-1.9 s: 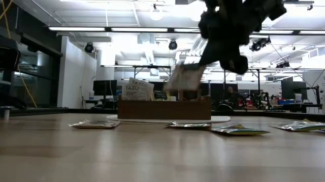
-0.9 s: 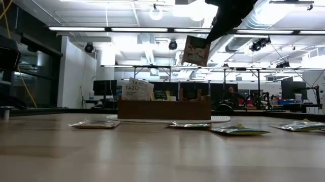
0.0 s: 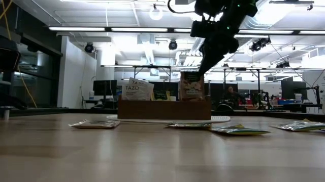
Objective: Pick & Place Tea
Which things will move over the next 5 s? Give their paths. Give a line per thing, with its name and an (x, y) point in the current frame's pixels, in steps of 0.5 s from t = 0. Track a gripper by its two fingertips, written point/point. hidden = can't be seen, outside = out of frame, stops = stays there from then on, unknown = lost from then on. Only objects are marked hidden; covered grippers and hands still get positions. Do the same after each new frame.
pink tea packet: (192, 86) (192, 92) (192, 96) hidden hidden hidden hidden hidden hidden hidden hidden
robot's left gripper: outside outside (22, 93)/(22, 93) (52, 68)/(52, 68) (71, 79)/(71, 79) (82, 85)/(82, 85) (89, 109)/(89, 109) (86, 128)/(86, 128) (81, 137)/(81, 137) (78, 140)/(78, 140) (76, 141)/(76, 141)
robot's right gripper: (197, 75)/(197, 75) (197, 80)/(197, 80) (197, 85)/(197, 85) (197, 84)/(197, 84) (196, 82)/(195, 83) (165, 48)/(166, 57) (155, 37)/(157, 48) (148, 47)/(151, 60) (135, 57)/(146, 77) (127, 82)/(141, 102) (111, 85)/(127, 106)

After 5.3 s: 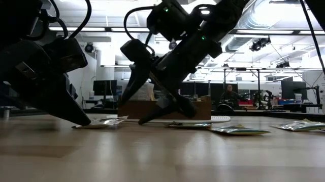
pink tea packet: (100, 123) (100, 123) (100, 122) (99, 122) (105, 109) (134, 48) (170, 30) (188, 53) (191, 71) (192, 80) (191, 86)
robot's left gripper: (75, 142)/(75, 142) (74, 142)/(74, 142) (73, 143)/(73, 143) (73, 139)/(73, 139) (50, 122)/(50, 122) (54, 99)/(54, 99) (60, 96)/(60, 95) (66, 93)/(66, 93) (70, 89)/(70, 89) (75, 87)/(75, 87) (75, 87)/(75, 87)
robot's right gripper: (116, 103)/(135, 120) (108, 108)/(127, 128) (111, 115)/(121, 125) (114, 117)/(114, 117) (115, 109)/(115, 109) (121, 27)/(121, 27) (181, 14)/(181, 14) (193, 50)/(193, 50) (193, 65)/(193, 65) (195, 70)/(195, 70) (193, 89)/(193, 89)

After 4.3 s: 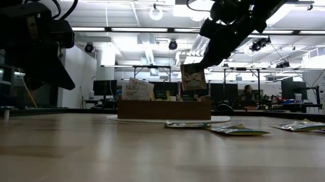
pink tea packet: (193, 77) (191, 84) (190, 90) (189, 94) (192, 96) hidden hidden hidden hidden hidden hidden
robot's left gripper: (72, 88)/(72, 88) (76, 87)/(76, 87) (75, 87)/(75, 87) (75, 89)/(75, 89) (74, 90)/(74, 90) (76, 87)/(76, 86) (90, 87)/(90, 87) (114, 86)/(114, 86) (166, 102)/(166, 102) (165, 110)/(165, 110) (163, 116)/(163, 116)
robot's right gripper: (194, 69)/(194, 69) (195, 82)/(195, 82) (192, 90)/(192, 90) (189, 85)/(189, 85) (193, 89)/(193, 89) (193, 86)/(194, 87) (189, 63)/(189, 63) (193, 88)/(193, 88) (193, 102)/(193, 102) (199, 127)/(199, 127) (197, 126)/(197, 126)

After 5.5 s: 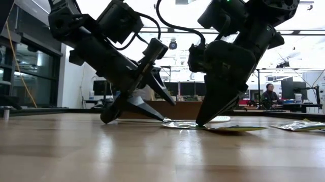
green and yellow tea packet: (184, 125) (181, 125) (174, 124) (174, 125) (176, 125) (175, 125) (171, 126) stops
green and yellow tea packet: (236, 129) (233, 130) (233, 131) (235, 132) (250, 133) stops
robot's left gripper: (161, 122)/(173, 109) (161, 124)/(174, 109) (155, 129)/(168, 117) (167, 119)/(179, 105) (168, 118)/(181, 103) (158, 126)/(171, 113) (163, 113)/(175, 99) (143, 127)/(157, 116) (142, 130)/(156, 118) (149, 132)/(163, 118) (152, 131)/(153, 130)
robot's right gripper: (197, 126)/(197, 126) (190, 121)/(190, 121) (193, 123)/(193, 123) (195, 135)/(195, 135) (195, 104)/(195, 104) (184, 111)/(184, 111) (183, 128)/(183, 128) (188, 136)/(188, 136) (182, 132)/(182, 132) stops

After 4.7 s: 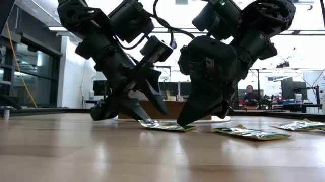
green and yellow tea packet: (167, 126) (170, 126) (169, 114) (160, 67) (164, 75) (166, 84) (165, 91) (163, 98) (163, 101) stops
robot's left gripper: (149, 133)/(162, 121) (152, 130)/(153, 130) (160, 117)/(160, 117) (158, 51)/(158, 51) (161, 58)/(161, 58) (160, 82)/(160, 82) (156, 89)/(156, 89) (159, 91)/(159, 91) (159, 90)/(160, 92) (167, 64)/(170, 67) (170, 43)/(174, 43)
robot's right gripper: (182, 132)/(182, 132) (182, 131)/(182, 131) (188, 72)/(188, 72) (209, 44)/(209, 44) (211, 46)/(211, 46) (211, 47)/(211, 47) (212, 47)/(212, 47) (212, 47)/(212, 47) (212, 47)/(212, 47) (212, 47)/(212, 47) (230, 27)/(230, 27)

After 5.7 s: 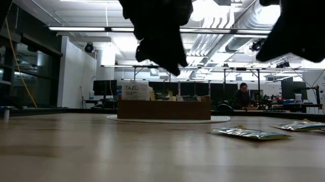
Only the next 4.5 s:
green and yellow tea packet: (250, 133) (250, 133) (250, 133) (243, 133) (241, 132) (240, 132) (234, 132) (225, 132) (222, 131) (223, 130)
robot's left gripper: (176, 76)/(182, 68) (186, 85)/(193, 74) (193, 97)/(200, 86) (195, 120)/(204, 110) (194, 128)/(205, 117) (192, 127)/(203, 110) (192, 126)/(204, 108) (195, 130)/(208, 111) (202, 124)/(203, 122) (202, 123)/(202, 123)
robot's right gripper: (259, 56)/(260, 56) (258, 104)/(258, 104) (264, 117)/(264, 117) (271, 150)/(271, 150) (274, 153)/(274, 153) (272, 152)/(272, 152) (267, 150)/(267, 150) (245, 144)/(245, 144) (245, 144)/(245, 144) (241, 129)/(241, 129)

